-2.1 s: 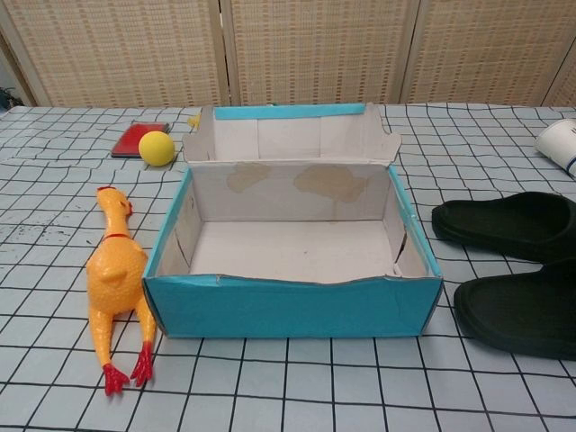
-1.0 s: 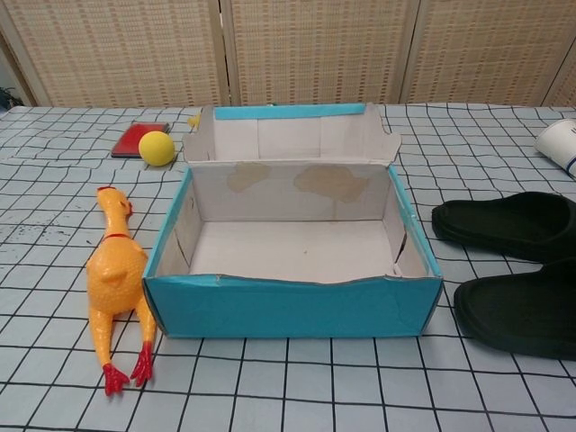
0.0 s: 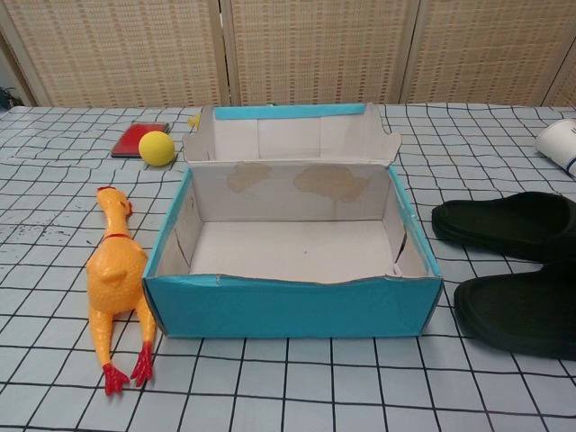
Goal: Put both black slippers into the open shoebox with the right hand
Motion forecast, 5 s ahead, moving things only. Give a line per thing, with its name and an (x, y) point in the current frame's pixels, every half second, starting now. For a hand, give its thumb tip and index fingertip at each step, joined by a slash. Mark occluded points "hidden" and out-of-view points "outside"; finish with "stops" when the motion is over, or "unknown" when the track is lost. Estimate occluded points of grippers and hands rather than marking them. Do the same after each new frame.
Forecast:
turquoise cardboard shoebox: (292, 230) (292, 230) (292, 230) (292, 230) (292, 230) (296, 231) (303, 233) (293, 233) (297, 233) (315, 234) (315, 234)
black slipper: (544, 312) (549, 309) (557, 228) (515, 154) (382, 175) (311, 213) (326, 238) (309, 238) (304, 242) (319, 257) (319, 257)
right robot hand: outside outside outside outside (427, 206)/(367, 136) (342, 240)/(297, 179) (338, 263)/(303, 214) (316, 262)/(290, 217) (321, 259)/(283, 211) (353, 263)/(291, 207) (383, 214)/(337, 109)

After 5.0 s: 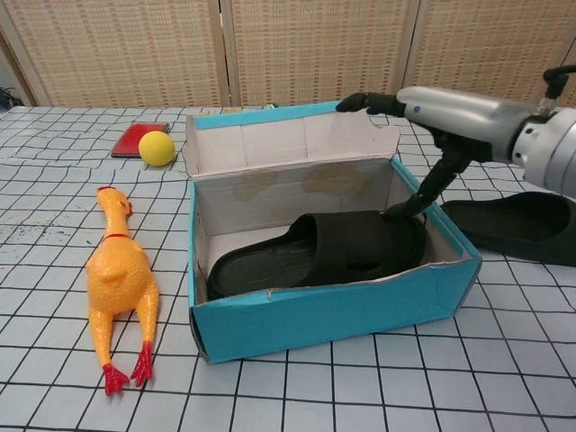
black slipper: (531, 229) (531, 229) (531, 229) (531, 229) (532, 228) (536, 216) (540, 185) (469, 92) (337, 82) (281, 127) (293, 176)
right robot hand: (383, 214)/(337, 109) (534, 212)/(493, 121) (574, 254)/(529, 163) (569, 267)/(525, 182) (550, 263)/(520, 189) (541, 248)/(524, 185) (558, 226)/(542, 153) (484, 151)/(473, 41) (365, 143)/(346, 27) (314, 177)/(289, 79) (320, 216)/(292, 134)

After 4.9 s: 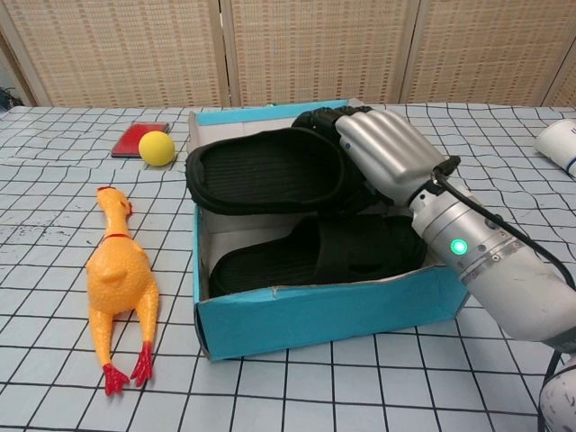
turquoise cardboard shoebox: (319, 233) (320, 231) (325, 232) (339, 235) (345, 235) (348, 235) (349, 235) (350, 235) (357, 232) (371, 228) (376, 226)
black slipper: (320, 257) (324, 257) (327, 258) (339, 263) (343, 264) (346, 265) (347, 266) (347, 266) (353, 266) (364, 261) (368, 257)
black slipper: (292, 172) (297, 193) (306, 189) (319, 168) (331, 178) (331, 191) (329, 197) (332, 206) (342, 221) (356, 227) (361, 216)
right robot hand: (319, 212)/(292, 129) (324, 234)/(295, 153) (328, 232)/(303, 147) (341, 213)/(318, 117) (355, 225)/(321, 128) (363, 231)/(324, 131) (347, 211)/(312, 141) (318, 205)/(304, 190) (308, 231)/(314, 221) (314, 243)/(319, 232) (347, 219)/(339, 195)

